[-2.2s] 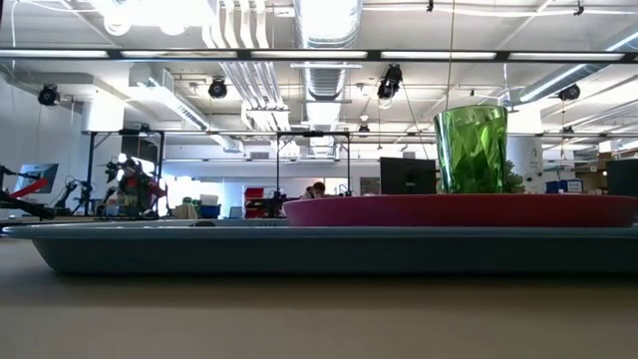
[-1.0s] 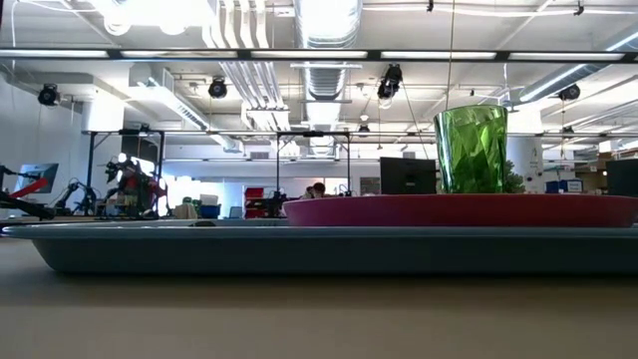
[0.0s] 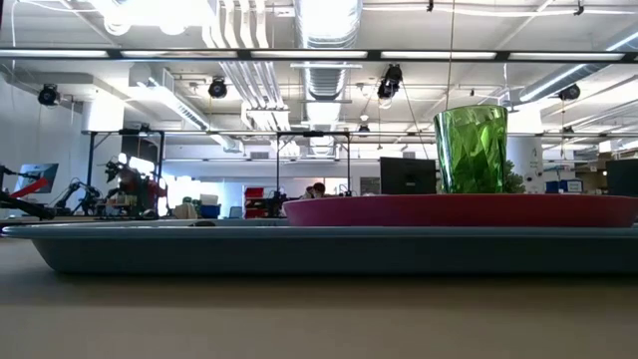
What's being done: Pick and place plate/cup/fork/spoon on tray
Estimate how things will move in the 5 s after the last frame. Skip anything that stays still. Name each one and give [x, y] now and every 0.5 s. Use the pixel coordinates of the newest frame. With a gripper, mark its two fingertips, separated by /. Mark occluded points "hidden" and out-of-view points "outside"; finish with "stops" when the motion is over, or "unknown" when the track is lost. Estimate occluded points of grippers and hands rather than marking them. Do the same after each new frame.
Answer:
blue-gray tray: [359, 248] [359, 248] [359, 248] [359, 248] [340, 248] [324, 247] [320, 247] stops
red plate: [464, 211] [464, 211] [464, 211] [464, 211] [429, 211] [400, 211] [393, 211] stops
green translucent cup: [472, 158] [472, 158] [472, 158] [472, 158] [456, 158] [444, 159] [441, 159] stops
dark utensil: [203, 224] [203, 224] [203, 224] [203, 224] [191, 224] [180, 223] [175, 223] stops
robot's right gripper: outside outside outside outside outside [625, 260]/[625, 260] [631, 260]/[631, 260] outside outside outside outside

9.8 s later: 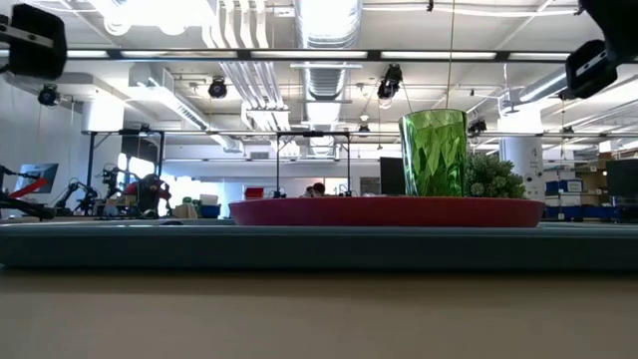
robot's left gripper: outside outside [92, 30]/[92, 30] [107, 71]/[107, 71] [133, 93]/[133, 93] [143, 104]/[143, 104] [148, 90]/[148, 90] [150, 104]/[150, 104] stops
robot's right gripper: [587, 21]/[587, 21] [532, 55]/[532, 55] [505, 107]/[505, 107] [505, 117]/[505, 117] [504, 124]/[504, 124] stops

